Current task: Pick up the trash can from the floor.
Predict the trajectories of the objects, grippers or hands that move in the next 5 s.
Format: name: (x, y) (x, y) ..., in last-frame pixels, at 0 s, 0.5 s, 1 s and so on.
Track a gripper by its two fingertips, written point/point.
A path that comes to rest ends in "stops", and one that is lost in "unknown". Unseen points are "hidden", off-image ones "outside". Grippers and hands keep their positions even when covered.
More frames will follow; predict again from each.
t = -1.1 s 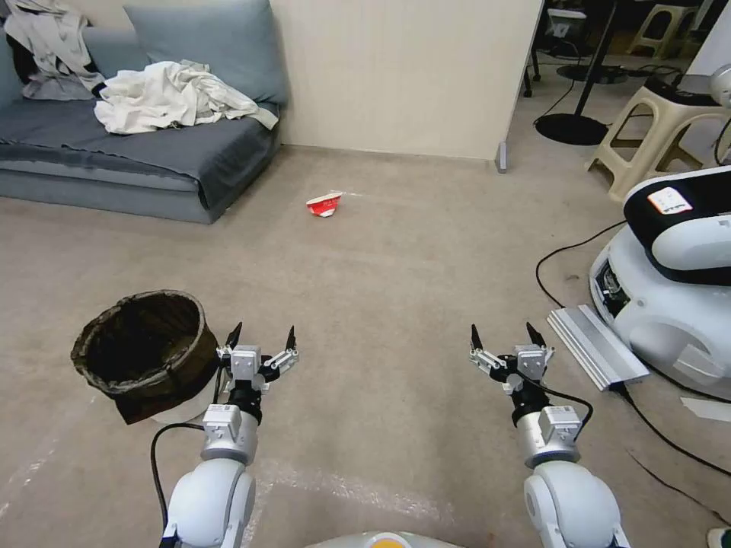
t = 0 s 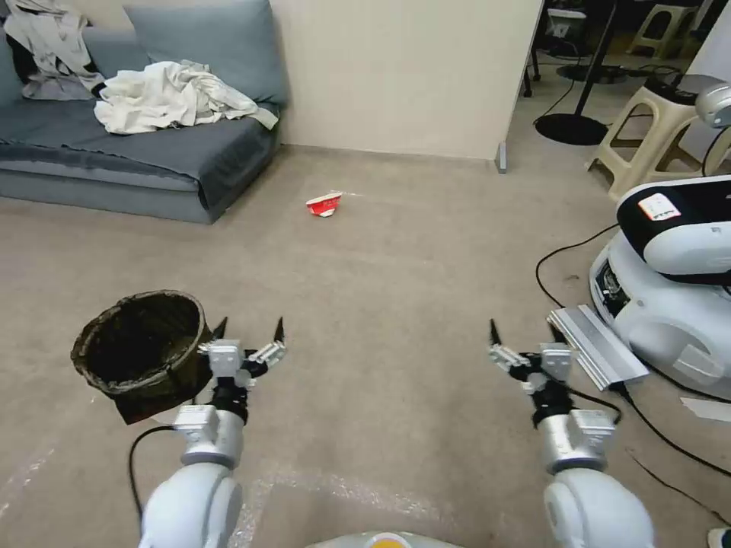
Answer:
trash can with black liner: (148, 356) (148, 356) (159, 352) (209, 331) (290, 305) (338, 297) (351, 306) (348, 322) (346, 354) stops
robot's left gripper: (229, 319)/(284, 318) (200, 318)/(260, 312) (200, 324)/(260, 318) (198, 331)/(258, 324) (194, 332)/(255, 324) (190, 332)/(251, 324) (188, 333)/(249, 325) (188, 332)/(249, 324) (209, 332)/(264, 321) (263, 353)/(305, 338) (276, 356)/(315, 341)
robot's right gripper: (548, 318)/(491, 316) (611, 309)/(543, 299) (607, 308)/(540, 298) (604, 306)/(538, 298) (603, 304)/(536, 296) (600, 303)/(534, 296) (592, 304)/(528, 299) (590, 304)/(526, 299) (586, 301)/(522, 298) (591, 299)/(525, 297) (595, 299)/(529, 296)

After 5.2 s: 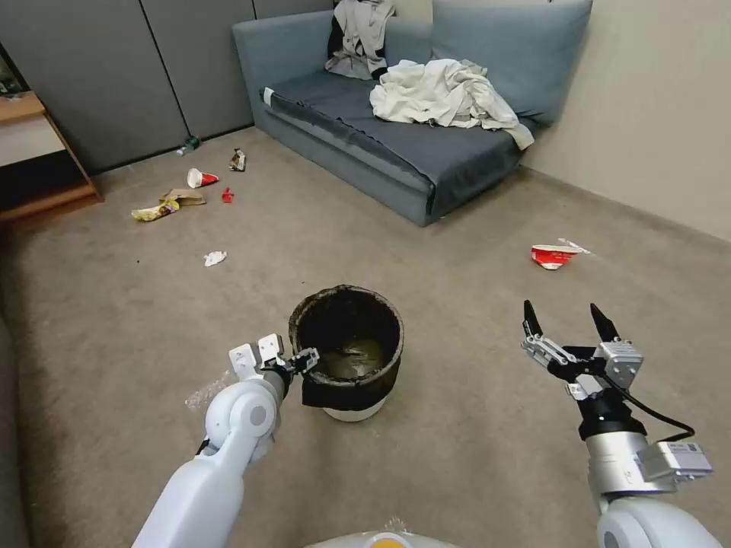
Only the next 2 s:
trash can with black liner: (346, 354) (342, 344) (339, 333) (326, 327) (323, 324)
robot's left gripper: (286, 361)/(317, 348) (299, 354)/(308, 350) (296, 337)/(297, 337) (271, 328)/(271, 328) (271, 327)/(272, 326)

